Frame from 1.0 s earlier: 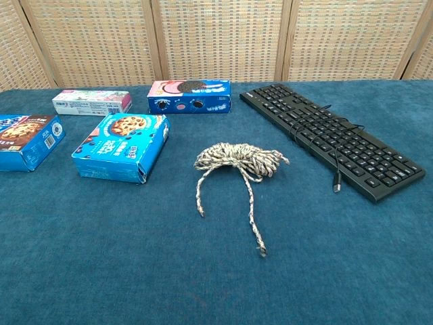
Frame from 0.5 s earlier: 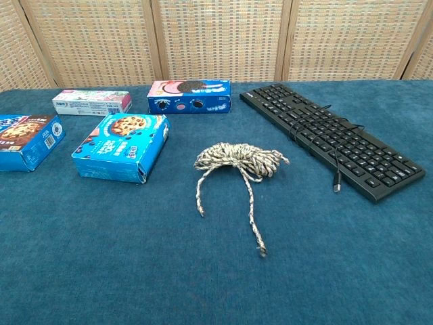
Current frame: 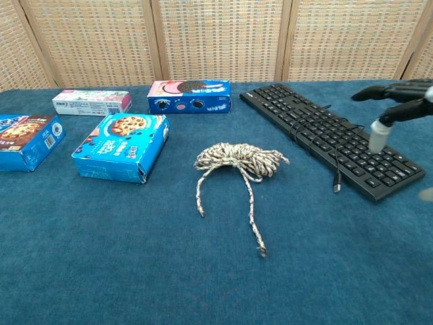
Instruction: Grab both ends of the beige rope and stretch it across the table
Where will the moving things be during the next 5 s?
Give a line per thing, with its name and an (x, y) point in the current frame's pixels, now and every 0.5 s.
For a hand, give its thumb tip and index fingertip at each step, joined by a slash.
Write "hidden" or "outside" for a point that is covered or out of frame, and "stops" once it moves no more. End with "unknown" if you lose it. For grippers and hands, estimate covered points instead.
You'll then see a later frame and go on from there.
left robot hand: outside outside outside outside outside outside outside outside (69, 186)/(126, 108) (141, 193)/(171, 158) (185, 204)/(202, 192)
right robot hand: (420, 195)/(375, 150) (308, 218)/(283, 195) (284, 251)/(267, 236) (269, 259)/(256, 246) (266, 258)/(257, 247) (267, 253)/(261, 244) (267, 242)/(265, 237) (284, 221)/(282, 217) (319, 195)/(316, 189) (324, 184)/(321, 179) (320, 178)/(317, 173)

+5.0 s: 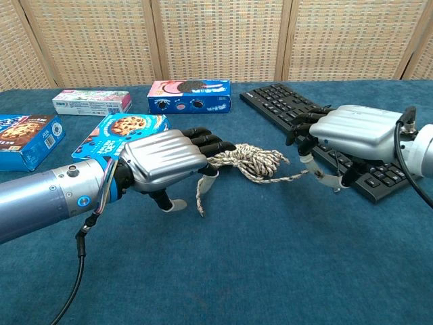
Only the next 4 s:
left robot hand: (185, 204)/(202, 192) (194, 211)/(206, 203) (199, 216)/(210, 209) (201, 215)/(204, 211) (200, 210)/(202, 205) (145, 144)/(148, 139) (70, 133)/(70, 127) (52, 135)/(51, 129) (21, 142)/(39, 76)
right robot hand: (320, 178)/(317, 173) (322, 180)/(320, 175) (323, 180)/(321, 176) (325, 181)/(323, 176) (329, 178)/(327, 173) (366, 142)/(363, 137) (432, 135)/(432, 130) (432, 137)/(432, 132) outside

